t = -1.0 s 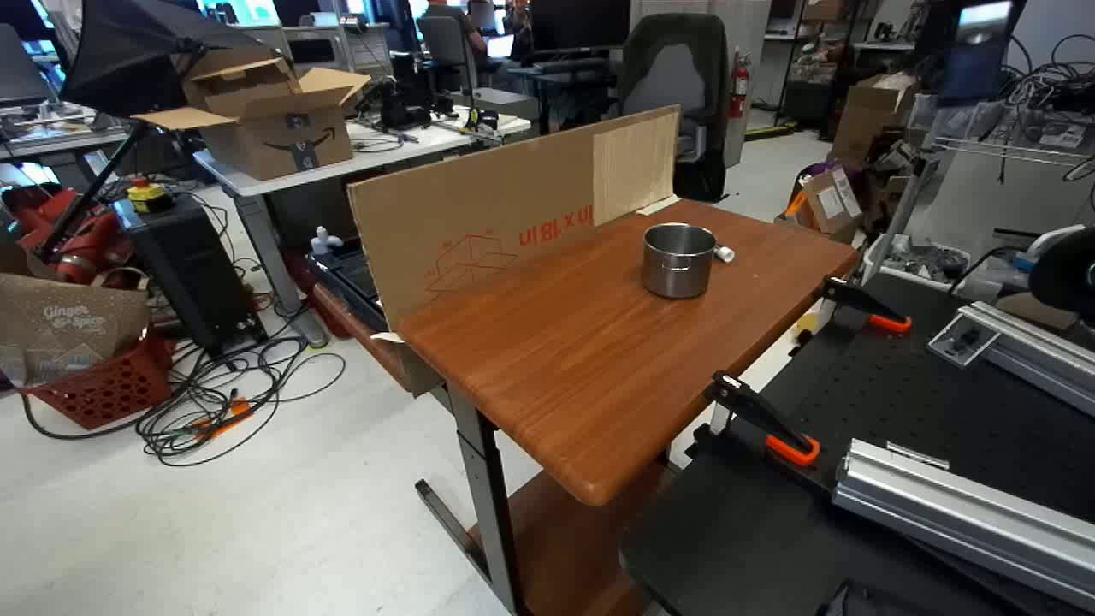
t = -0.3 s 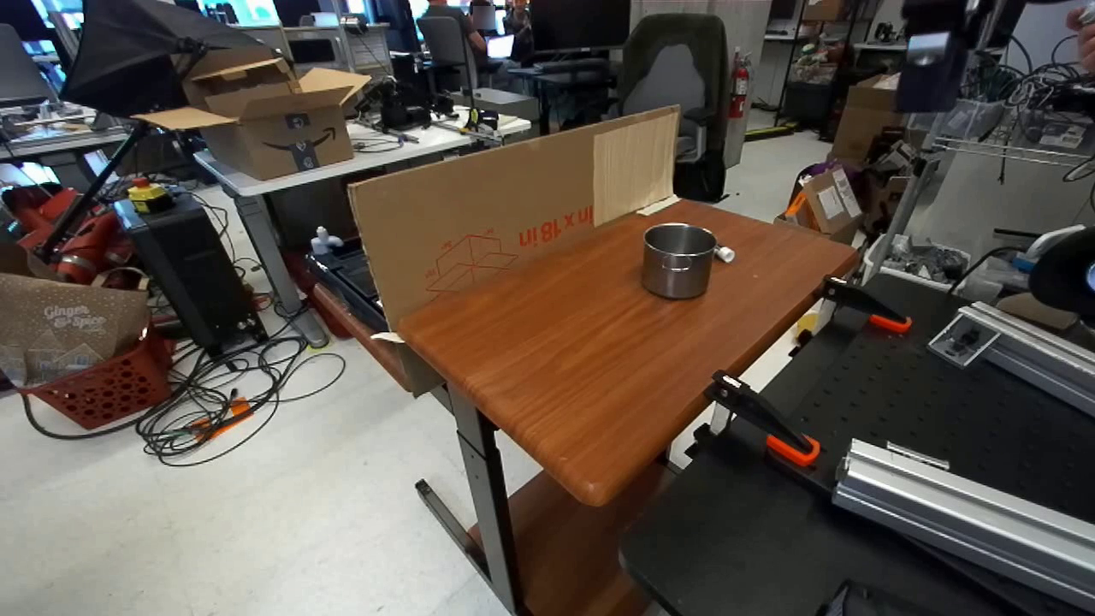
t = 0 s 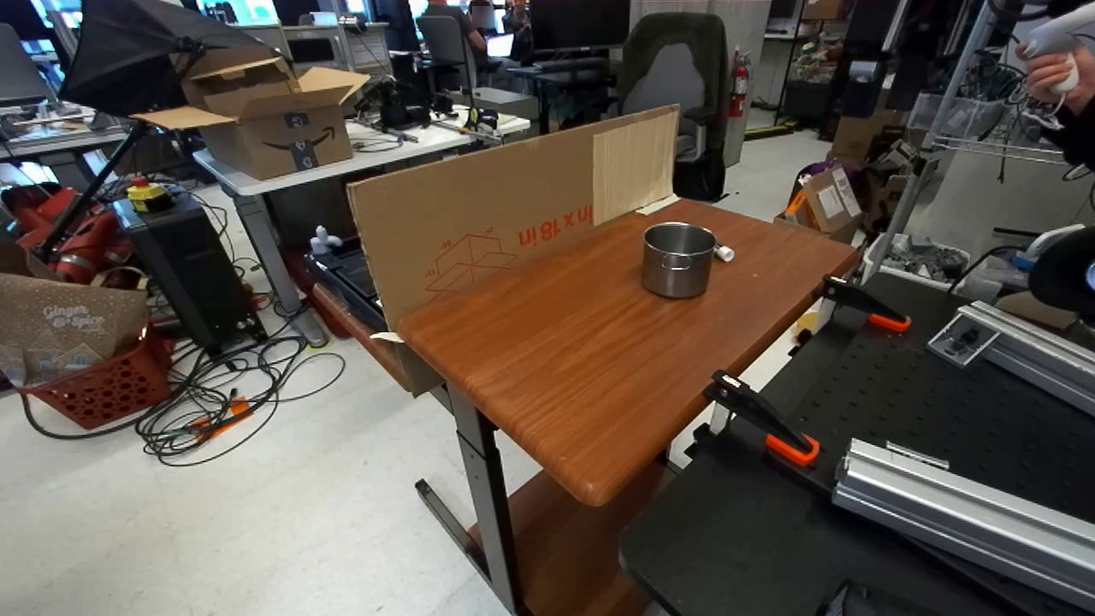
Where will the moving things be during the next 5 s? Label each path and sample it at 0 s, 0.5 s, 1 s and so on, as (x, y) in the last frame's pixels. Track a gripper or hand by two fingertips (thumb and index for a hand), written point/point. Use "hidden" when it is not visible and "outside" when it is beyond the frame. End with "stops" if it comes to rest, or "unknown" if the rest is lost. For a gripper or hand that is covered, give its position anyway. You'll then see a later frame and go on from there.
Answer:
marker with white cap: (703, 245) (703, 245) (703, 245) (703, 245) (703, 245) (702, 244) (699, 242) (693, 219) (686, 188) (679, 157) (678, 175)
human hand: (1020, 50)/(1028, 65) (983, 89)/(951, 109) (919, 116)/(891, 135) (891, 134)/(866, 153) (882, 143)/(859, 163) (884, 143)/(861, 163) (897, 129)/(871, 149) (931, 104)/(899, 124) (973, 76)/(933, 94) (1015, 48)/(967, 64) (1024, 60)/(974, 75)
gripper: (899, 108)/(861, 115) (884, 138)/(834, 145) (837, 158)/(785, 165) (776, 185)/(725, 194) (741, 206)/(691, 215) (725, 223)/(680, 232) (703, 230)/(686, 233) (691, 216)/(680, 217) (677, 164)/(666, 166) (672, 126)/(660, 129) (662, 137)/(651, 141)

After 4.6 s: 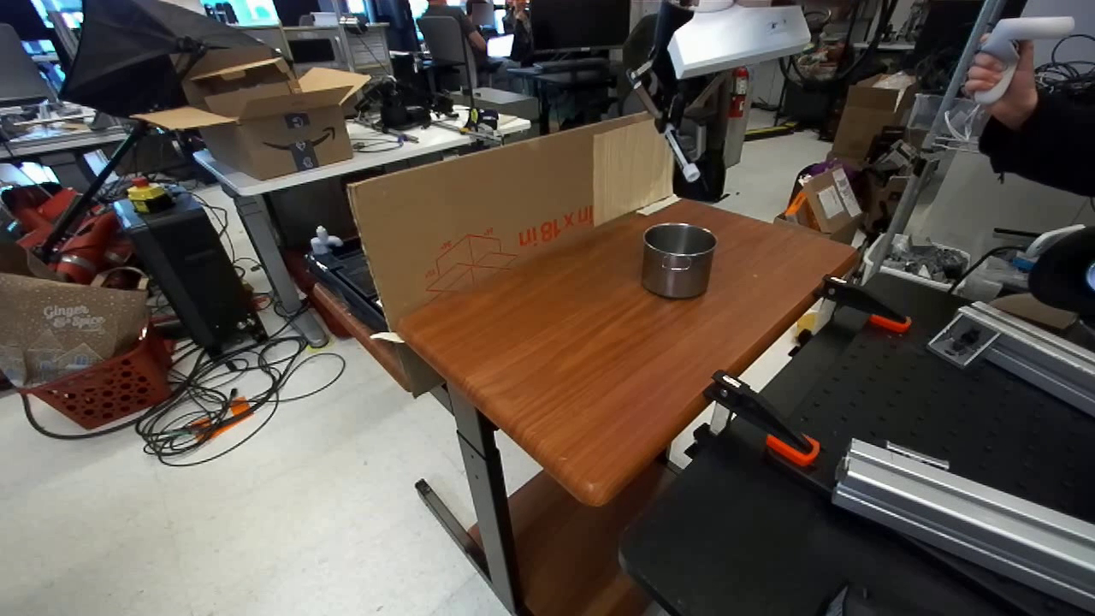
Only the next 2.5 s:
marker with white cap: (678, 151) (678, 181) (678, 210) (679, 236) (678, 246) (675, 250)
human hand: (1023, 43)/(974, 58) (1024, 64)/(974, 80) (1025, 86)/(974, 101) (1022, 100)/(969, 103) (1029, 84)/(976, 80) (1043, 56)/(991, 52)
gripper: (671, 124)/(660, 127) (660, 142)/(648, 145) (664, 176)/(652, 180) (674, 204)/(662, 208) (683, 221)/(653, 230) (701, 209)/(642, 228)

